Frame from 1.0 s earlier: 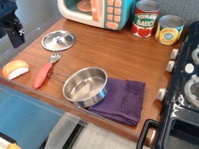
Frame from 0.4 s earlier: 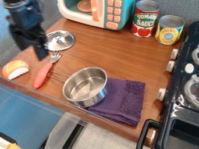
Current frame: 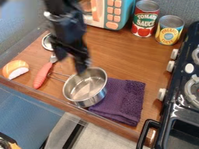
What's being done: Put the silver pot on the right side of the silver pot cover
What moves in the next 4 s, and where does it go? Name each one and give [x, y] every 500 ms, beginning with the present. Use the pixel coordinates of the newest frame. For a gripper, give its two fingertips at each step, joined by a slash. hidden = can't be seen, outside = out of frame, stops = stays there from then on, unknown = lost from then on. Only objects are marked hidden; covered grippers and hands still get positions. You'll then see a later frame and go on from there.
silver pot: [85, 87] [85, 87] [85, 87] [85, 75] [91, 53] [96, 42] [91, 42] [84, 44] [84, 45]
purple folded cloth: [118, 101] [118, 101] [118, 101] [122, 102] stops
black robot gripper: [62, 59]/[81, 73] [95, 88]/[112, 102] [98, 101]/[106, 110] [95, 81]/[101, 86] [100, 57]/[104, 61] [103, 46]/[107, 49] [99, 49]/[103, 53] [91, 50]/[97, 54] [86, 39]/[98, 47]

